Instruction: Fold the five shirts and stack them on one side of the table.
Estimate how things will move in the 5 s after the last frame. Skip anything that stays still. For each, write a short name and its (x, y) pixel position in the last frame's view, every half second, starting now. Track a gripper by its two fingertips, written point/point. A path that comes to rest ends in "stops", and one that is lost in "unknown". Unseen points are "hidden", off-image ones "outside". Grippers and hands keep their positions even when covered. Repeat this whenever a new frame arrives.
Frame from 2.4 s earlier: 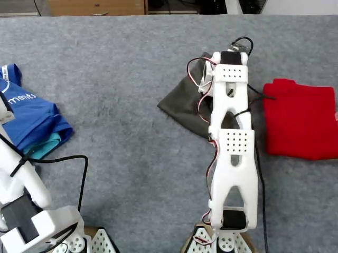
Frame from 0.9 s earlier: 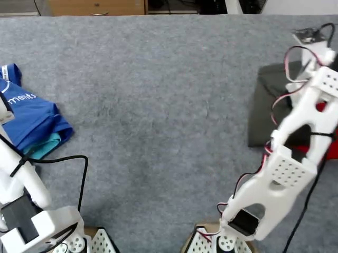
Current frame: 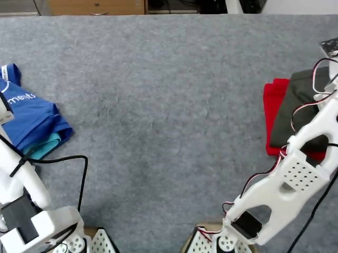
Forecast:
folded olive green garment: (313, 112) (314, 115) (314, 116) (314, 119) (314, 119) (314, 119) (313, 120) (312, 120) (311, 121) stops
right gripper: (331, 91)/(326, 92) (335, 93)/(329, 95) (326, 99)/(316, 100) (303, 105)/(292, 106) (298, 104)/(285, 105) (297, 105)/(286, 106) (295, 106)/(286, 107) (294, 106)/(286, 108) (292, 99)/(285, 101) (290, 92)/(285, 95) (294, 84)/(289, 87)

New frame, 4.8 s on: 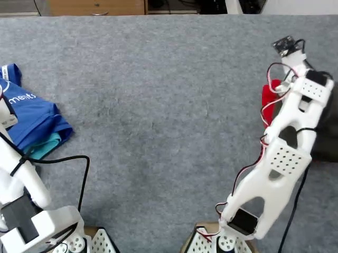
blue printed T-shirt: (25, 116) (25, 116) (25, 116) (25, 116) (25, 116) (25, 116) (28, 111) (52, 95) (117, 101) (97, 125) (73, 134)
left gripper: (7, 120)/(14, 117) (7, 120)/(14, 117) (7, 120)/(14, 117) (8, 120)/(17, 123) (10, 119)/(21, 129) (12, 119)/(24, 135) (15, 109)/(21, 113) (39, 66)/(44, 70) (93, 54)/(100, 58) (30, 89)/(35, 93) (1, 126)/(4, 132)
right gripper: (289, 87)/(284, 91) (302, 78)/(296, 81) (313, 93)/(304, 96) (306, 98)/(296, 101) (300, 103)/(289, 106) (293, 108)/(281, 112) (294, 110)/(282, 114) (297, 113)/(283, 117) (289, 120)/(275, 125) (284, 119)/(271, 125) (248, 114)/(236, 124)

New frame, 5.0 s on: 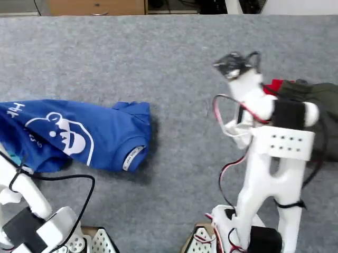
blue printed T-shirt: (73, 134) (71, 134) (71, 134) (71, 134) (72, 133) (79, 124) (135, 90) (129, 106) (142, 101) (147, 99) (147, 99)
left gripper: (1, 126)/(4, 132) (0, 137)/(3, 143) outside (1, 153)/(5, 163) (3, 163)/(13, 172) (3, 163)/(13, 172) (2, 164)/(10, 173) outside outside outside outside
right gripper: (248, 114)/(236, 124) (200, 100)/(189, 112) (162, 84)/(153, 96) (135, 97)/(129, 107) (134, 101)/(131, 105) (145, 73)/(141, 77) (176, 3)/(172, 6) (141, 51)/(137, 56) (199, 48)/(194, 52) (214, 53)/(208, 60) (202, 63)/(193, 75)

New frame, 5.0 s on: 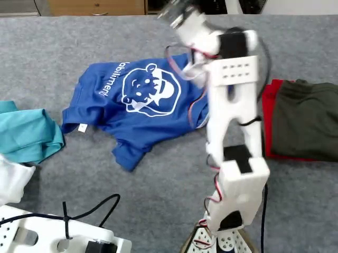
blue printed T-shirt: (147, 99) (147, 99) (147, 99) (147, 97) (147, 88) stops
left gripper: outside outside outside outside outside outside outside (0, 187)/(5, 198) (1, 188)/(9, 199) (1, 184)/(10, 195) (2, 174)/(12, 184)
right gripper: (202, 63)/(193, 75) (145, 125)/(143, 140) (137, 131)/(137, 144) (135, 121)/(135, 126) (129, 85)/(129, 90) (115, 97)/(116, 103) (116, 93)/(117, 103) (107, 113)/(108, 125) (106, 119)/(108, 128) (130, 112)/(130, 117) (165, 105)/(163, 110)

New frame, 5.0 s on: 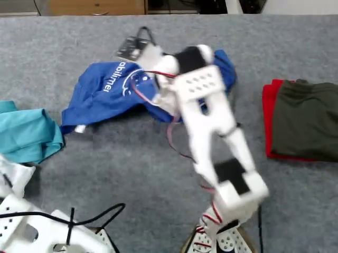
blue printed T-shirt: (148, 89) (161, 98) (163, 100) (163, 100) (163, 100) (163, 100) (170, 93) (170, 79) (167, 78) (169, 97) (169, 112)
left gripper: (2, 174)/(12, 184) (29, 156)/(47, 166) (79, 146)/(100, 157) (96, 144)/(114, 158) (103, 140)/(115, 153) (109, 137)/(115, 145) (100, 110)/(104, 113) (70, 67)/(75, 70) (29, 36)/(33, 39) (0, 35)/(0, 37) (0, 63)/(0, 64)
right gripper: (165, 105)/(163, 110) (224, 126)/(221, 130) (227, 134)/(224, 139) (227, 135)/(224, 139) (227, 135)/(224, 139) (227, 135)/(224, 139) (240, 114)/(236, 119) (277, 65)/(271, 69) (318, 19)/(314, 23) (337, 14)/(337, 17) (337, 47)/(337, 51)

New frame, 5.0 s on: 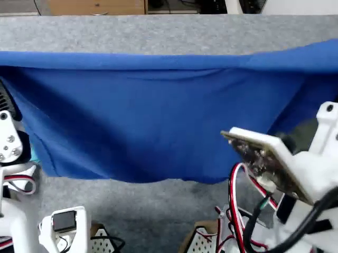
blue printed T-shirt: (169, 112) (180, 136) (161, 129) (157, 125) (157, 104) (153, 74) (148, 60) (143, 57) (160, 92) (169, 153) (177, 124)
left gripper: (0, 63)/(0, 64) (0, 76)/(0, 77) (4, 66)/(13, 66) (50, 66)/(56, 70) (56, 37)/(62, 41) (54, 1)/(60, 4) (44, 0)/(50, 0) (23, 3)/(30, 3) (8, 19)/(17, 19) (0, 62)/(2, 63) (50, 53)/(57, 59)
right gripper: (337, 47)/(337, 51) (337, 116)/(337, 119) (337, 53)/(337, 56) (286, 37)/(280, 40) (266, 6)/(260, 9) (254, 0)/(247, 0) (257, 0)/(251, 0) (289, 2)/(283, 3) (324, 14)/(322, 17) (337, 58)/(337, 62) (321, 4)/(314, 9)

